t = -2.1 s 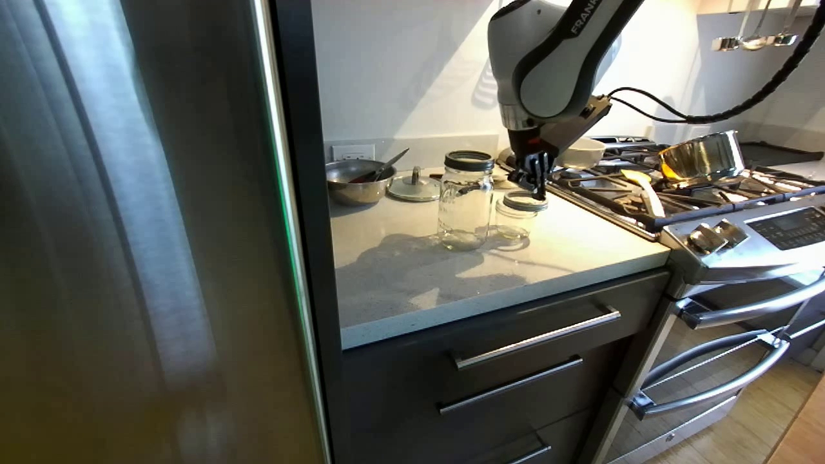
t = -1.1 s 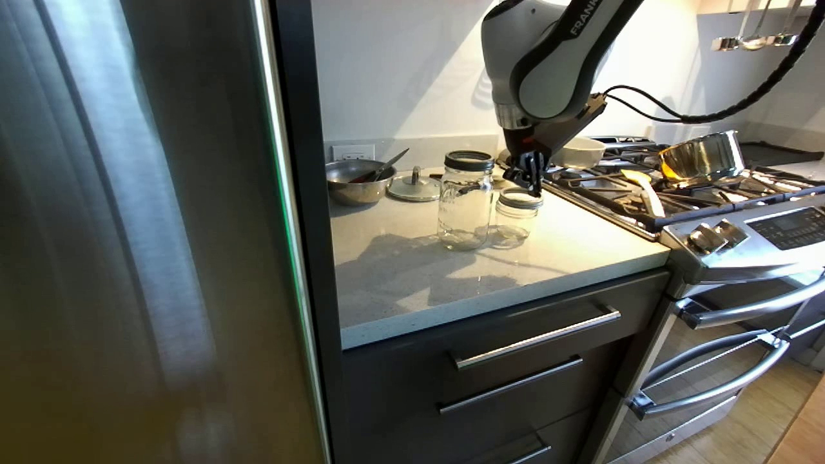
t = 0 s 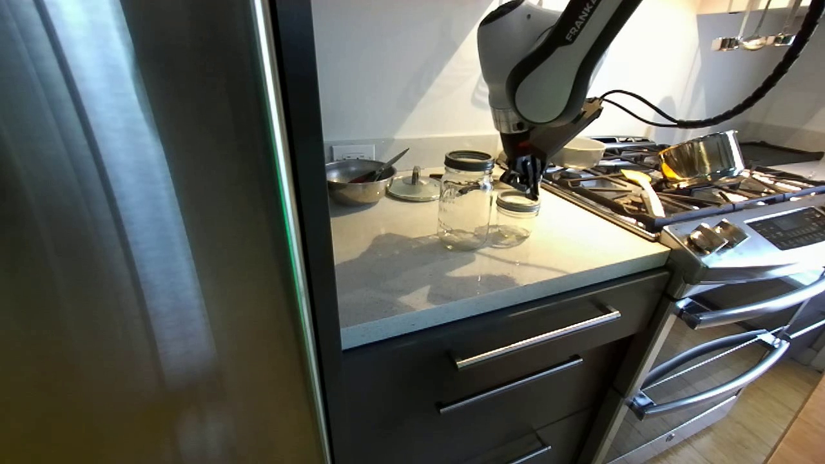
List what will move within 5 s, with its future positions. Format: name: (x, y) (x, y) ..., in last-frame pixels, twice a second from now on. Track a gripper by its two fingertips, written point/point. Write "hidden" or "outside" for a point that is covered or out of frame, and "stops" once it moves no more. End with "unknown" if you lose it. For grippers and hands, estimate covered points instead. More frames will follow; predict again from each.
gripper: (533, 196)/(530, 198) (533, 197)/(531, 199) (533, 197)/(531, 199) (534, 196)/(530, 200) (539, 192)/(525, 204) (544, 186)/(522, 204) (550, 179)/(521, 203) (555, 177)/(525, 200) (560, 177)/(530, 200) stops

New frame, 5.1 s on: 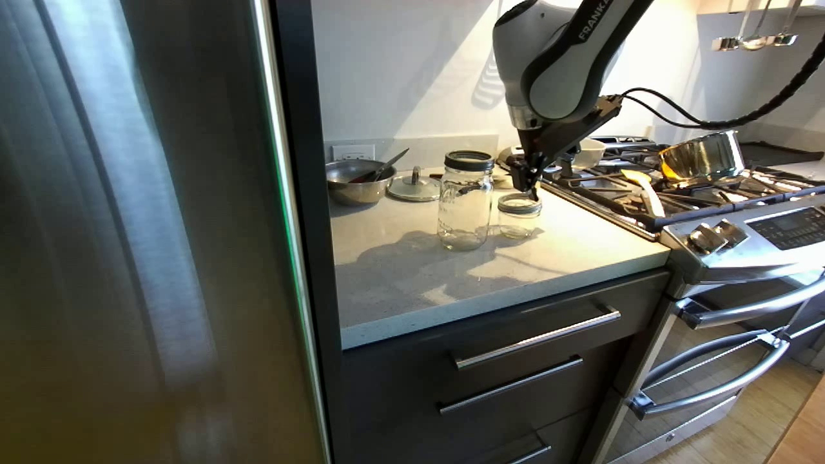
gripper: (565, 176)/(534, 199) (566, 175)/(535, 198) (575, 173)/(543, 197) (578, 175)/(546, 198) (581, 181)/(545, 202) (582, 182)/(543, 200) (585, 181)/(546, 198) stops

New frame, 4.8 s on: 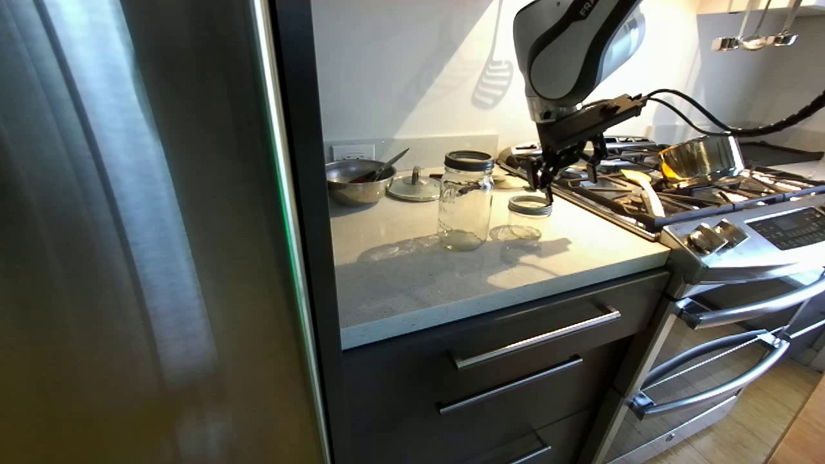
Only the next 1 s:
gripper: (591, 182)/(551, 201) (586, 172)/(547, 189) (581, 145)/(540, 160)

